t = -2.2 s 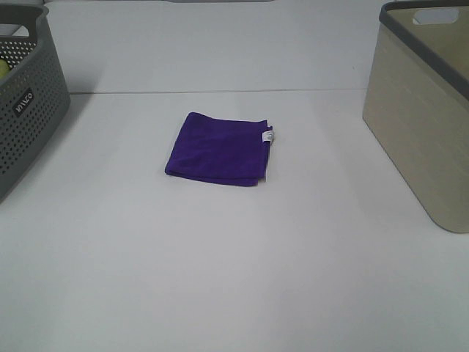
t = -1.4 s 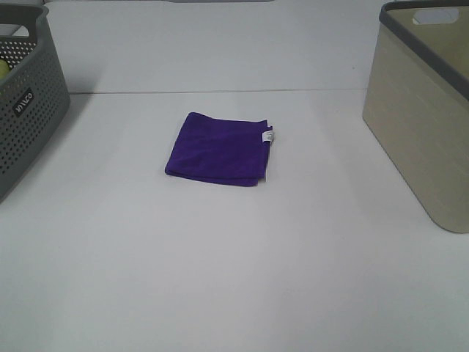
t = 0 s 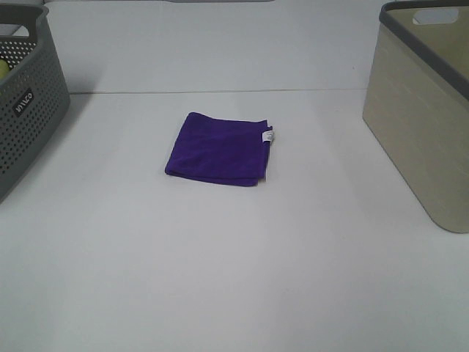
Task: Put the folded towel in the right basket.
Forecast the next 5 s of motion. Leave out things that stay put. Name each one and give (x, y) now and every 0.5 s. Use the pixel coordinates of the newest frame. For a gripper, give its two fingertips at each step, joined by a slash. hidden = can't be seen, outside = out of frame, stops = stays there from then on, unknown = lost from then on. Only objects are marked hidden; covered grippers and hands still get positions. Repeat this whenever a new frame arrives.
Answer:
folded purple towel: (220, 150) (220, 150) (220, 150) (220, 150) (220, 150) (220, 150) (220, 150) (220, 150) (220, 150) (217, 150) (199, 151)
black robot gripper: outside outside outside outside outside (394, 88)/(431, 108) (248, 85)/(316, 105) (227, 118)/(283, 135) (234, 138)/(287, 151) (228, 138)/(279, 154) (197, 139)/(240, 151)

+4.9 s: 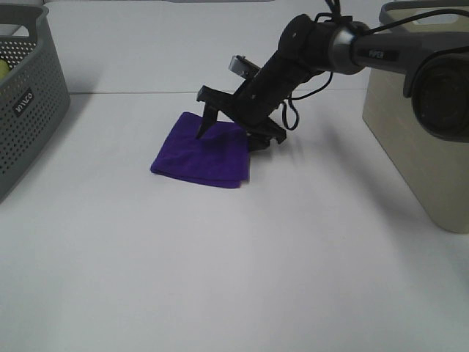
folded purple towel: (204, 151) (171, 150) (177, 150) hidden hidden hidden hidden hidden hidden hidden hidden
black robot gripper: (198, 137)/(247, 150) (194, 151)/(200, 153) (195, 138)/(200, 139) outside outside outside outside outside outside outside outside

